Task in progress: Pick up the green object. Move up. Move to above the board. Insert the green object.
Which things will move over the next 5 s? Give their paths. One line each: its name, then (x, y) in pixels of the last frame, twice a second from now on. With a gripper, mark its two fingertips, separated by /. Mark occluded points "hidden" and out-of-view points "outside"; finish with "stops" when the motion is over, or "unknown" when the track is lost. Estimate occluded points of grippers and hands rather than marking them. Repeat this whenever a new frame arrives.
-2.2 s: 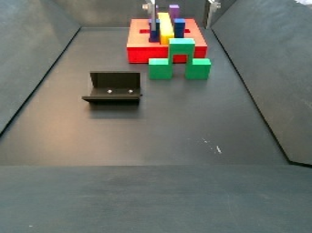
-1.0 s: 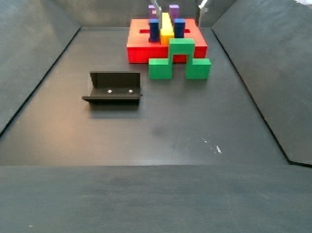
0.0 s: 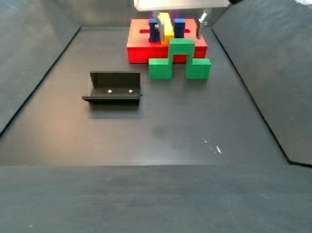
green arch-shaped block: (180, 60) (180, 60) (180, 60) (181, 59) (182, 58) (183, 57) (185, 56) (186, 34) (191, 6) hidden hidden
gripper: (163, 39)/(196, 37) (164, 42)/(197, 40) (165, 47)/(197, 45) (165, 52)/(197, 51) (173, 50)/(187, 49) (173, 50)/(188, 49) (176, 48)/(190, 47) (176, 33)/(191, 32) outside outside outside

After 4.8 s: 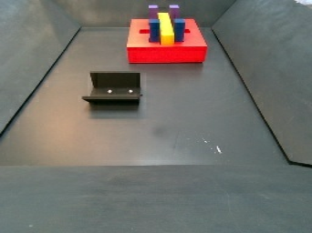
green arch-shaped block: hidden hidden hidden hidden (163, 1) (164, 4) (165, 8) (164, 12) (163, 15) (164, 16) (165, 19)
gripper: outside outside outside outside outside outside outside (157, 3)/(169, 2) (156, 6)/(168, 5) (158, 8)/(170, 7) (157, 10)/(169, 9)

